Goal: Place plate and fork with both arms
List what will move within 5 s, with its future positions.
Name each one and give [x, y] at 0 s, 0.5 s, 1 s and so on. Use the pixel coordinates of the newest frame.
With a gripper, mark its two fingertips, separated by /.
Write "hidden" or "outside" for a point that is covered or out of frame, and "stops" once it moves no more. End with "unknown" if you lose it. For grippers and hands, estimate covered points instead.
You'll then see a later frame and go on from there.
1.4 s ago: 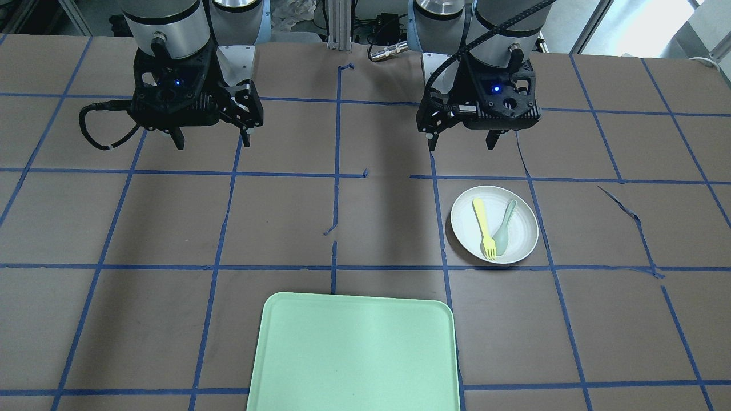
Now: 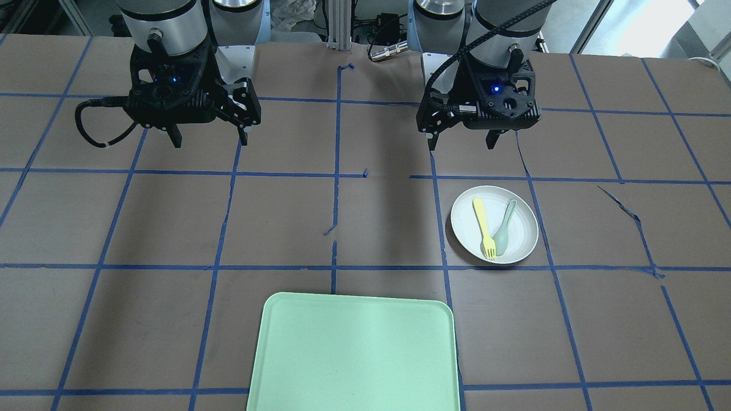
white round plate: [495, 224] [495, 224] [495, 224] [495, 224] [495, 224] [495, 224] [494, 225] [494, 228] [493, 231] [457, 262] [409, 310]
yellow plastic fork: [484, 228] [484, 228] [484, 228] [484, 228] [484, 228] [484, 228] [484, 229] [483, 231] [482, 233] [444, 264] [395, 314]
pale green spoon: [504, 228] [504, 228] [504, 228] [504, 228] [504, 228] [504, 228] [504, 229] [504, 232] [504, 235] [468, 265] [421, 314]
robot's left gripper: [486, 145]/[433, 147] [487, 145]/[434, 147] [487, 147]/[434, 148] [536, 189]/[491, 188] [556, 215]/[520, 213] [558, 217]/[523, 214] [545, 220]/[522, 218] [533, 222]/[524, 221] [533, 228]/[531, 228] [500, 258]/[499, 258] [435, 327]/[433, 327]

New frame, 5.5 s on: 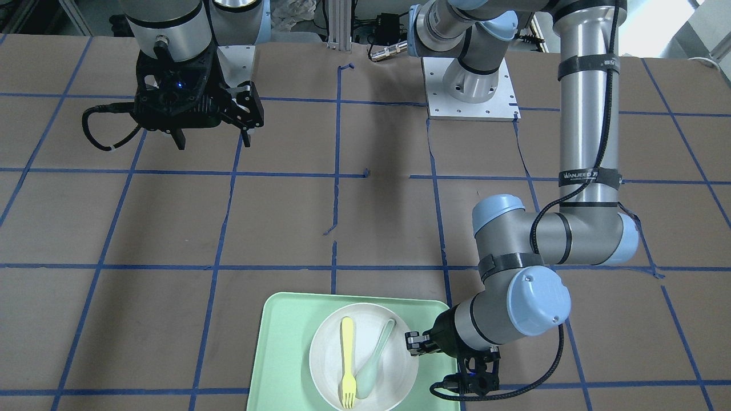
robot's left gripper: [413, 350]/[411, 350] [406, 357]/[403, 357] [458, 322]/[418, 326] [481, 206]/[434, 208] [485, 143]/[434, 143] [477, 137]/[425, 137] [476, 141]/[424, 141] stops
robot's right gripper: [246, 143]/[186, 146] [246, 143]/[186, 146] [246, 144]/[186, 146] [245, 144]/[186, 146] [246, 145]/[186, 147] [255, 164]/[196, 165] [329, 284]/[276, 280] [359, 356]/[312, 355] [355, 359]/[330, 360] [354, 358]/[331, 360] [347, 359]/[337, 360]

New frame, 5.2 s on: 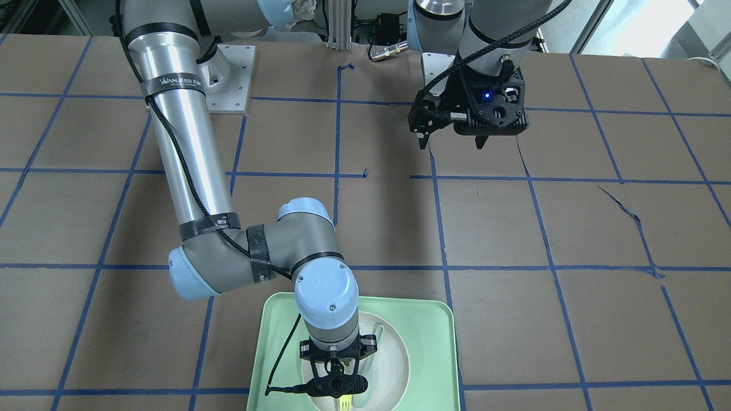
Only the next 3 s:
yellow plastic fork: [342, 369] hidden hidden [267, 380] stops
robot's right gripper: [346, 360]/[338, 360] [327, 366]/[318, 367] [293, 370]/[286, 371] [299, 363]/[272, 366] [264, 287]/[205, 291] [212, 177]/[151, 179] [211, 154]/[152, 155]

